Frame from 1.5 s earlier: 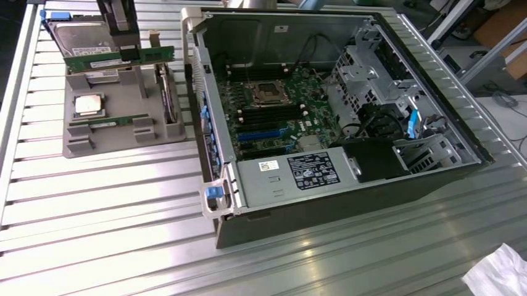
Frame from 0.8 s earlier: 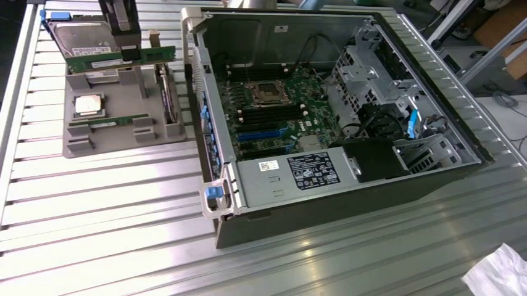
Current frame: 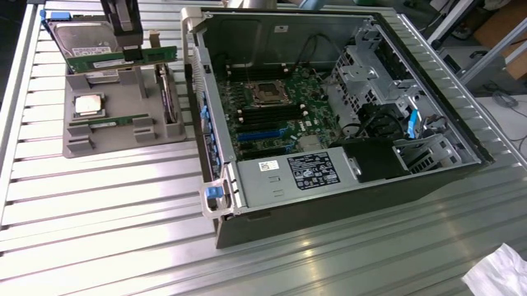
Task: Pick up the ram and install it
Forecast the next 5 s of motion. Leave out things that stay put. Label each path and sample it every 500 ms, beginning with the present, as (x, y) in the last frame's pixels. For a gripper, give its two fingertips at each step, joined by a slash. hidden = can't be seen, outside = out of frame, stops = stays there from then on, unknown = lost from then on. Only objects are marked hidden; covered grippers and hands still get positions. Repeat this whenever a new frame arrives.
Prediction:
green RAM stick: (123, 59) (124, 59) (126, 59) (128, 59) (130, 59) (132, 59) (133, 59) (135, 59) (138, 59) (142, 59) (146, 59)
gripper: (132, 54)/(133, 55) (134, 54)/(134, 55) (135, 54)/(136, 55) (137, 54)/(137, 55) (139, 54)/(139, 55) (140, 54)/(141, 55) (142, 54)/(143, 55) (144, 53)/(145, 55) (146, 53)/(147, 55) (150, 53)/(151, 55) (155, 53)/(156, 55)

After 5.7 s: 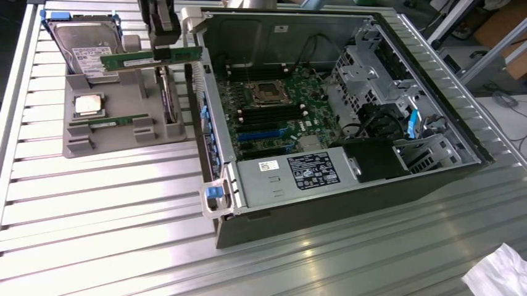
green RAM stick: (152, 58) (156, 58) (161, 58) (166, 58) (168, 58) (171, 58) (174, 58) (176, 58) (178, 58) stops
gripper: (161, 53)/(161, 55) (166, 53)/(167, 55) (170, 53)/(171, 54) (173, 53)/(174, 54) (176, 53)/(176, 54) (179, 52)/(179, 54) (181, 52)/(182, 54) (183, 53)/(184, 54) (185, 53)/(186, 54) (188, 52)/(188, 54) (190, 52)/(191, 54)

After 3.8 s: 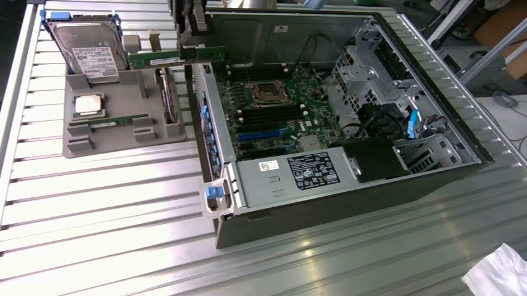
green RAM stick: (177, 58) (179, 58) (181, 58) (183, 58) (185, 58) (187, 58) (189, 58) (192, 58) (194, 58) stops
gripper: (185, 53)/(185, 54) (187, 52)/(187, 54) (189, 52)/(190, 54) (191, 52)/(192, 54) (193, 52)/(194, 54) (195, 52)/(196, 54) (196, 52)/(197, 54) (199, 52)/(199, 54) (200, 52)/(201, 54) stops

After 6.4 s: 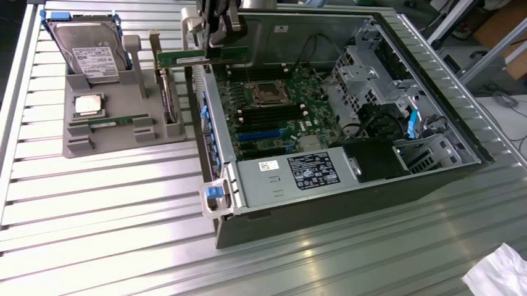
green RAM stick: (203, 57) (205, 57) (207, 57) (208, 57) (210, 57) (212, 57) (215, 57) (218, 57) (220, 56) stops
gripper: (210, 52)/(210, 54) (211, 52)/(212, 53) (213, 52)/(214, 53) (214, 52)/(215, 53) (216, 52)/(217, 53) (219, 52)/(220, 53) (222, 51)/(222, 53) (224, 51)/(225, 53) (226, 51)/(226, 53) stops

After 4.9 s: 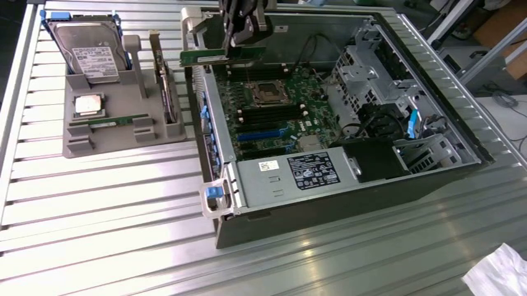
green RAM stick: (222, 56) (225, 56) (228, 56) (231, 56) (234, 56) (237, 56) (240, 56) (243, 56) (246, 55) (250, 55) (253, 55)
gripper: (229, 51)/(230, 53) (232, 51)/(233, 53) (235, 51)/(236, 53) (237, 51)/(238, 53) (240, 51)/(240, 52) (243, 51)/(244, 52) (246, 51)/(247, 52) (249, 50)/(250, 52) (252, 50)/(253, 52) (255, 50)/(255, 52) (260, 50)/(260, 52)

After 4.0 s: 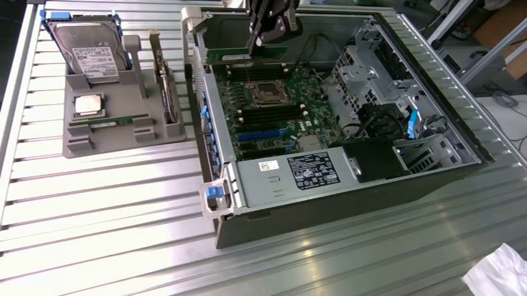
green RAM stick: (246, 55) (250, 55) (253, 55) (257, 55) (260, 55) (265, 55) (269, 55) (273, 54) (277, 54) (281, 54) (285, 53)
gripper: (252, 50)/(253, 52) (255, 50)/(255, 52) (260, 50)/(260, 52) (263, 50)/(263, 52) (266, 50)/(267, 51) (272, 50)/(273, 51) (277, 49)/(278, 51) (281, 49)/(282, 51) (285, 49)/(286, 51) (289, 49)/(290, 50) (292, 49)/(293, 50)

